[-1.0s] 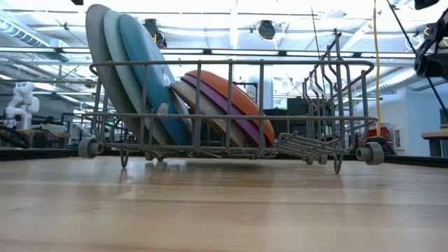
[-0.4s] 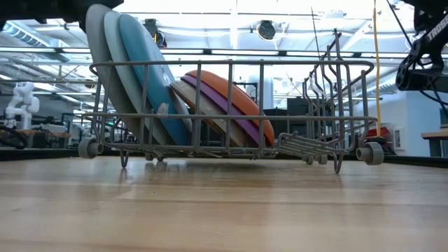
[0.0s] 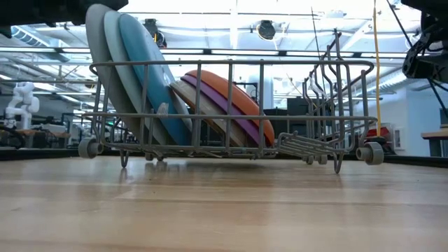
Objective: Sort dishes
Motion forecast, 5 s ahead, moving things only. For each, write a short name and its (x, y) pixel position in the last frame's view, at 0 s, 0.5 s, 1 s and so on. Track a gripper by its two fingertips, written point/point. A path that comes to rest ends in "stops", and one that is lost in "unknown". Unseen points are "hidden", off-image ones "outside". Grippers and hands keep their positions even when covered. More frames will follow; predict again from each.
robot's left gripper: outside (130, 0)/(130, 0) outside (132, 0)/(132, 0) (118, 8)/(118, 8) (105, 20)/(105, 20) outside (102, 12)/(102, 12) (112, 55)/(112, 55) (121, 65)/(121, 65) (121, 66)/(121, 66)
robot's right gripper: outside outside outside outside (343, 35)/(343, 35) (355, 55)/(355, 55) stops

